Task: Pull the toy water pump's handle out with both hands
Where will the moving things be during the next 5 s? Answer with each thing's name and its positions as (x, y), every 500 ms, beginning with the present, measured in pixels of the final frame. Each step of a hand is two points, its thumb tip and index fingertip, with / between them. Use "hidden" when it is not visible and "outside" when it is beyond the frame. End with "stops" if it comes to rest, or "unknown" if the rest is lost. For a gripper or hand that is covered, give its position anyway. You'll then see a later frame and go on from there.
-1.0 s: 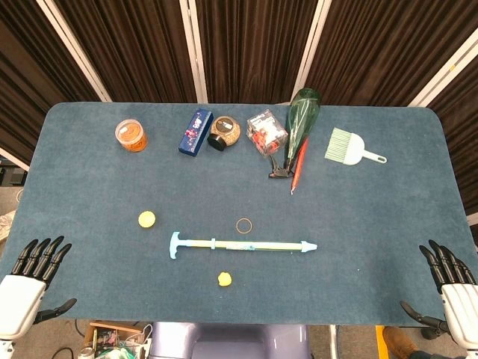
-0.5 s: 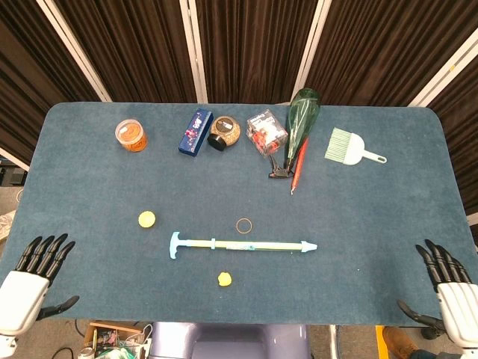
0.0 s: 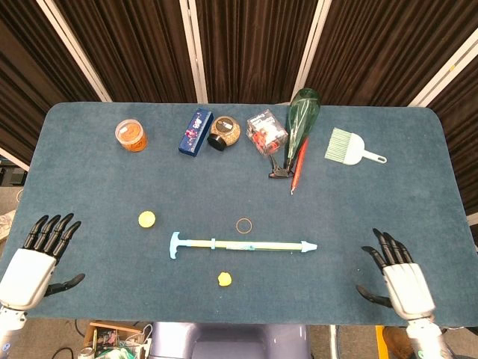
blue and yellow toy water pump: (243, 245) (243, 245) (243, 245) (243, 245) (243, 245) (243, 245) (243, 246) (243, 247) (245, 247) (251, 245) (256, 242)
left robot hand: (84, 275)/(81, 221) (89, 259)/(87, 206) (87, 245)/(86, 193) (93, 245)/(93, 194) (95, 242)/(95, 191) (95, 238)/(94, 187) (93, 235)/(91, 185) (91, 235)/(88, 185) (96, 236)/(95, 194) (140, 242)/(141, 209) (185, 244)/(187, 211)
right robot hand: (357, 286)/(362, 248) (335, 274)/(338, 246) (314, 266)/(316, 239) (294, 264)/(296, 239) (285, 260)/(285, 239) (286, 253)/(288, 242) (286, 253)/(288, 242) (286, 253)/(288, 243) (290, 254)/(291, 243) (296, 252)/(298, 242) (300, 250)/(302, 239)

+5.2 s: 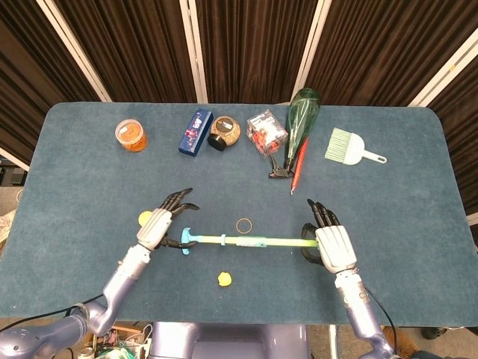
blue and yellow toy water pump: (258, 242) (265, 235) (267, 234) (268, 233) (265, 230) (259, 229) (255, 228) (252, 228) (251, 227) (254, 226) (255, 230)
left robot hand: (197, 242)/(199, 209) (205, 248)/(208, 217) (200, 241)/(202, 224) (190, 235)/(191, 229) (173, 234)/(174, 228) (152, 235)/(153, 229) (137, 236)/(137, 230) (131, 236)/(132, 230) (129, 236)/(130, 230) (141, 238)/(141, 209) (147, 237)/(145, 192)
right robot hand: (302, 248)/(304, 238) (308, 245)/(311, 233) (317, 242)/(319, 231) (324, 240)/(326, 229) (331, 237)/(334, 225) (340, 233)/(343, 221) (345, 232)/(349, 220) (346, 232)/(350, 220) (346, 232)/(350, 220) (346, 236)/(350, 224) (348, 243)/(351, 216)

